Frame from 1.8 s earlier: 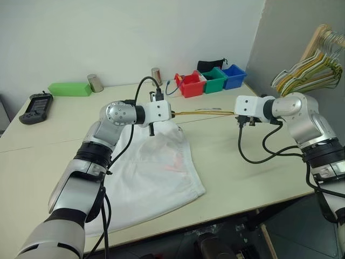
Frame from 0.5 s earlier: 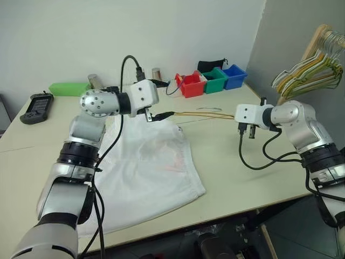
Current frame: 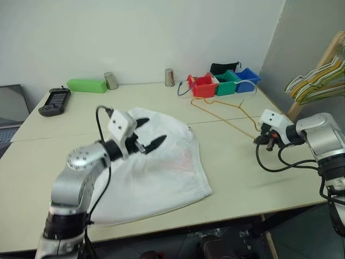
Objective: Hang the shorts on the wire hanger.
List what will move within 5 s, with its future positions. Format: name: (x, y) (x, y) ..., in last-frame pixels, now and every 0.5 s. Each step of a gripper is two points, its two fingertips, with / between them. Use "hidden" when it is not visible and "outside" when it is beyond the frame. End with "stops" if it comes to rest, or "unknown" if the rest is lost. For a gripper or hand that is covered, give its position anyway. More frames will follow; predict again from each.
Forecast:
yellow wire hanger: (233, 112) (256, 152) (256, 186) (259, 186) (258, 184) (239, 176) (228, 167) (221, 155) (220, 138) (224, 124) (225, 127)
white shorts with orange drawstring: (151, 167) (157, 165) (161, 163) (162, 163) (163, 162) (163, 161) (163, 160) (161, 159) (165, 153) (171, 147) (169, 149)
left gripper: (149, 119)/(167, 135) (152, 157)/(167, 175) (150, 165)/(166, 183) (150, 164)/(166, 182) (150, 163)/(165, 182) (149, 164)/(164, 182) (149, 165)/(164, 185) (148, 166)/(164, 186) (150, 164)/(165, 184) (154, 161)/(169, 182) (156, 160)/(170, 181)
right gripper: (254, 140)/(254, 142) (267, 191)/(267, 193) (258, 237)/(259, 240) (258, 237)/(260, 240) (259, 233)/(260, 236) (249, 219)/(250, 221) (235, 204)/(236, 206) (222, 186)/(223, 189) (220, 169)/(220, 171) (226, 157)/(226, 159) (228, 158)/(228, 160)

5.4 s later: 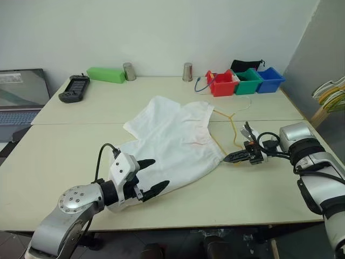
yellow wire hanger: (221, 128) (214, 84) (191, 83) (176, 100) (171, 109) (167, 108) (160, 110) (153, 119) (143, 115) (140, 109) (140, 108)
white shorts with orange drawstring: (168, 150) (176, 122) (167, 115) (157, 127) (147, 134) (140, 135) stops
left gripper: (156, 160)/(169, 181) (148, 149)/(161, 169) (141, 102)/(151, 125) (146, 82)/(151, 108) (149, 71)/(151, 98) (142, 65)/(144, 94) (136, 83)/(135, 109) (128, 89)/(125, 114) (128, 97)/(124, 121) (128, 96)/(124, 120) (128, 100)/(127, 113)
right gripper: (223, 159)/(224, 161) (217, 122)/(217, 124) (205, 109)/(206, 111) (200, 110)/(200, 113) (201, 113)/(201, 116) (202, 116)/(202, 119) (194, 117)/(194, 120) (185, 125)/(185, 127) (174, 121)/(174, 124) (169, 117)/(169, 120) (170, 116)/(170, 119)

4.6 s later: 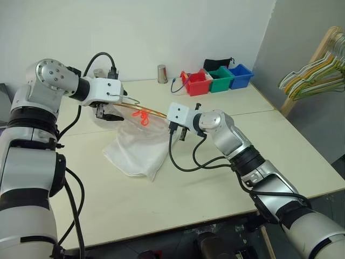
yellow wire hanger: (139, 108) (140, 108) (140, 109) (144, 115) (129, 103) (114, 91) (114, 102) (117, 114) (121, 131) (127, 138) (143, 133)
white shorts with orange drawstring: (137, 137) (139, 137) (139, 137) (140, 139) (140, 142) (140, 144) (139, 149) (140, 152) (141, 155) (143, 156) (152, 157)
left gripper: (127, 95)/(124, 119) (128, 101)/(128, 111) (128, 107)/(129, 110) (130, 114)/(130, 117) (122, 115)/(122, 118) (115, 116)/(115, 118) (113, 126)/(114, 128) (112, 135)/(113, 137) (110, 145)/(110, 147) (108, 149)/(109, 152) (128, 138)/(129, 141)
right gripper: (169, 117)/(169, 119) (170, 116)/(170, 119) (171, 117)/(171, 119) (177, 116)/(178, 129) (187, 121)/(185, 140) (187, 129)/(183, 148) (176, 126)/(172, 139) (174, 126)/(171, 132) (175, 127)/(175, 129) (176, 133)/(175, 135) (175, 130)/(175, 134)

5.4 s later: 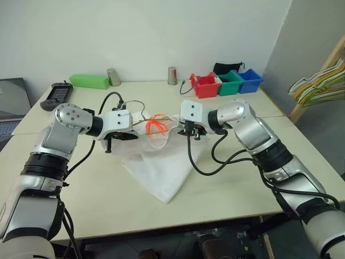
yellow wire hanger: (150, 128) (149, 124) (151, 128) (152, 128) (154, 127) (153, 125) (148, 123) (141, 121) (144, 119) (144, 120) (156, 113)
white shorts with orange drawstring: (160, 153) (161, 148) (163, 150) (163, 151) (164, 149) (164, 148) (163, 147) (161, 147) (164, 147) (164, 148) (170, 144)
left gripper: (137, 135)/(138, 138) (138, 135)/(139, 137) (139, 137)/(139, 140) (140, 137)/(140, 139) (142, 135)/(142, 138) (141, 133)/(142, 135) (142, 122)/(143, 135) (133, 111)/(135, 136) (134, 110)/(135, 135) (140, 113)/(141, 137) (124, 105)/(130, 128)
right gripper: (178, 124)/(177, 133) (182, 111)/(182, 132) (189, 109)/(192, 135) (185, 111)/(188, 133) (184, 120)/(187, 129) (184, 122)/(184, 125) (182, 120)/(182, 124) (180, 118)/(180, 121) (183, 118)/(183, 121) (183, 120)/(183, 123) (192, 121)/(191, 124)

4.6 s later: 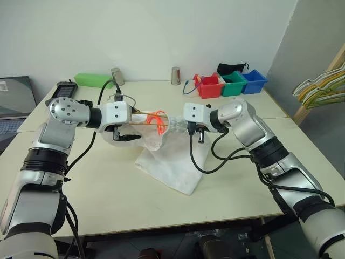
yellow wire hanger: (144, 120) (159, 111) (173, 102) (193, 100) (242, 117) (308, 129) (337, 127) hidden (341, 120) (343, 121) (342, 112)
white shorts with orange drawstring: (164, 148) (171, 143) (179, 138) (190, 137) (221, 151) (262, 160) (298, 152) (312, 148) (312, 147) (311, 148) (309, 144)
left gripper: (140, 112)/(141, 137) (120, 103)/(128, 126) (101, 94)/(114, 115) (114, 95)/(130, 113) (167, 96)/(178, 116) (224, 101)/(233, 126) (249, 103)/(261, 128) (250, 100)/(265, 126) (247, 101)/(262, 126) (247, 101)/(262, 126) (245, 103)/(259, 127)
right gripper: (184, 120)/(184, 123) (194, 121)/(193, 124) (203, 123)/(203, 125) (217, 130)/(217, 132) (256, 155)/(255, 158) (301, 171)/(300, 174) (321, 171)/(320, 174) outside (324, 152)/(322, 156) (325, 150)/(320, 156) outside

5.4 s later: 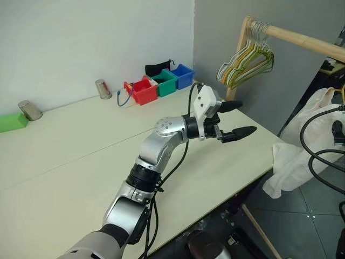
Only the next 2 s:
yellow wire hanger: (339, 105) (333, 103) (328, 101) hidden hidden
white shorts with orange drawstring: (305, 142) (302, 138) (298, 134) (337, 165) hidden
left gripper: (243, 103)/(257, 128) (235, 105)/(249, 129) (220, 105)/(234, 125) (129, 120)/(158, 123) (105, 139)/(137, 140)
right gripper: (344, 112)/(337, 121) (338, 116)/(321, 125) (313, 101)/(293, 108) (256, 111)/(232, 118) (227, 127)/(202, 133)

